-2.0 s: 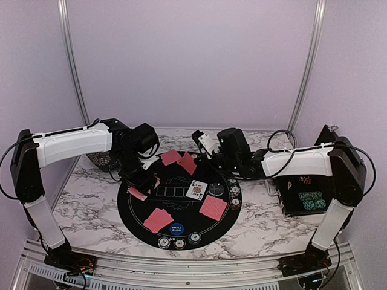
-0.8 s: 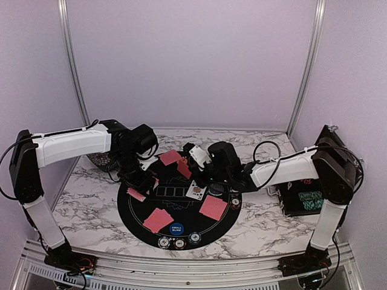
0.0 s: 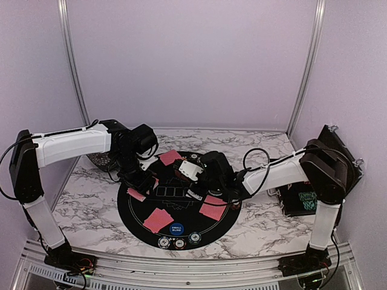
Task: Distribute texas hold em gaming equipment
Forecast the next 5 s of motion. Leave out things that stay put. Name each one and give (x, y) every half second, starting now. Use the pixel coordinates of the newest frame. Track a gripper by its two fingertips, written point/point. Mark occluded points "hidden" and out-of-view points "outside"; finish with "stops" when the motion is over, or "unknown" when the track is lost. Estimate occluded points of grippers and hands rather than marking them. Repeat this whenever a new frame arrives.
nine of clubs card: (182, 174) (184, 179) (186, 185) (188, 191) stops
right gripper: (187, 176)/(189, 176) (189, 182)/(190, 182) (191, 188)/(192, 187) (192, 194)/(193, 193) (192, 197)/(196, 188) (190, 173)/(194, 176) (187, 171)/(190, 178) (189, 173)/(193, 180) (184, 167)/(188, 175) (185, 167)/(188, 175) (186, 171)/(190, 179)

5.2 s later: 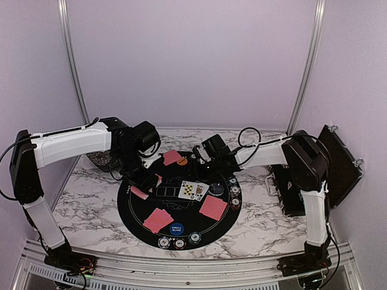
right gripper: (186, 172)/(190, 180) (184, 169)/(188, 177) (182, 166)/(185, 174) (177, 165)/(180, 174) (166, 169)/(169, 178) (158, 172)/(161, 182) (156, 174)/(158, 183) (156, 174)/(159, 182) (157, 175)/(159, 180) (159, 175)/(160, 178) (161, 173)/(162, 176)

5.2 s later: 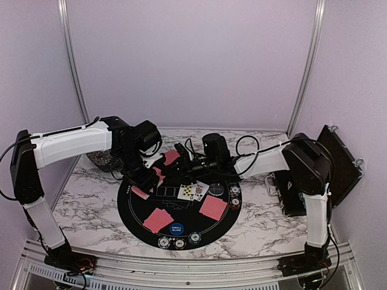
right gripper: (161, 173)/(162, 175) (162, 173)/(163, 175) (162, 172)/(163, 175) (163, 171)/(163, 174) (162, 171)/(163, 177) (160, 171)/(162, 180) (158, 176)/(160, 185) (156, 178)/(158, 187) (154, 179)/(156, 188) stops

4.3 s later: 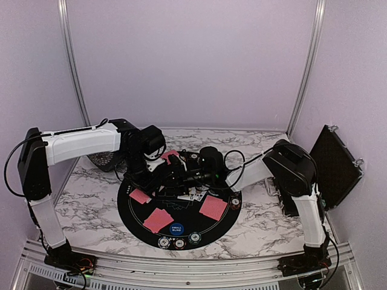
right gripper: (152, 179)/(155, 188) (151, 179)/(154, 188) (151, 179)/(154, 188) (154, 180)/(155, 184) (157, 180)/(157, 183) (160, 178)/(161, 181) (160, 176)/(161, 180) stops

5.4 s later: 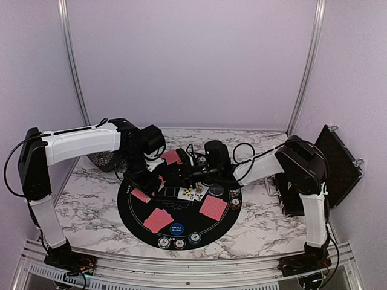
red-backed card deck: (148, 190) (148, 190) (148, 190) (148, 190) (147, 190) (145, 191) (140, 192) (135, 190) (131, 189) stops
five of clubs card: (154, 184) (155, 184) (155, 184) (155, 184) (157, 182) (163, 177) (172, 172) (176, 165) (175, 165) (174, 173) (175, 184)
left gripper: (152, 196)/(157, 187) (152, 196)/(157, 187) (152, 196)/(157, 187) (152, 196)/(157, 187) (152, 196)/(157, 187) (149, 198)/(155, 188) (144, 198)/(150, 188) (139, 196)/(144, 186) (135, 195)/(140, 185) stops
right gripper: (162, 175)/(164, 181) (163, 174)/(165, 181) (162, 175)/(164, 181) (163, 176)/(164, 179) (166, 175)/(167, 177) (174, 171)/(174, 173) (183, 166)/(184, 168) (185, 160)/(185, 162) (181, 164)/(182, 165) (179, 174)/(180, 175) (180, 185)/(181, 184)

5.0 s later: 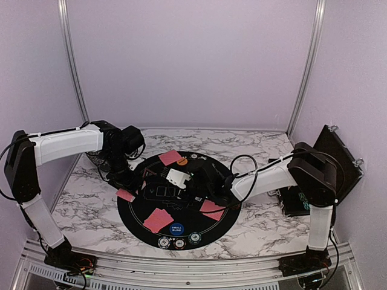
red-backed card deck: (131, 189) (131, 189) (131, 189) (131, 189) (131, 189) (131, 189) (131, 189) (129, 191) (123, 193) (115, 194) (115, 195)
left gripper: (135, 195)/(140, 185) (135, 195)/(140, 185) (135, 195)/(140, 185) (135, 195)/(140, 185) (135, 195)/(140, 185) (135, 195)/(140, 185) (135, 195)/(140, 185) (133, 197)/(139, 187) (126, 198)/(131, 189) (120, 200)/(124, 190) (119, 200)/(123, 190)
right gripper: (180, 185)/(181, 185) (179, 192)/(181, 189) (179, 190)/(183, 186) (180, 175)/(185, 179) (183, 169)/(188, 176) (185, 169)/(191, 177) (197, 175)/(205, 182) (182, 165)/(191, 173) (162, 169)/(172, 175) (142, 173)/(153, 178) (141, 177)/(152, 182)

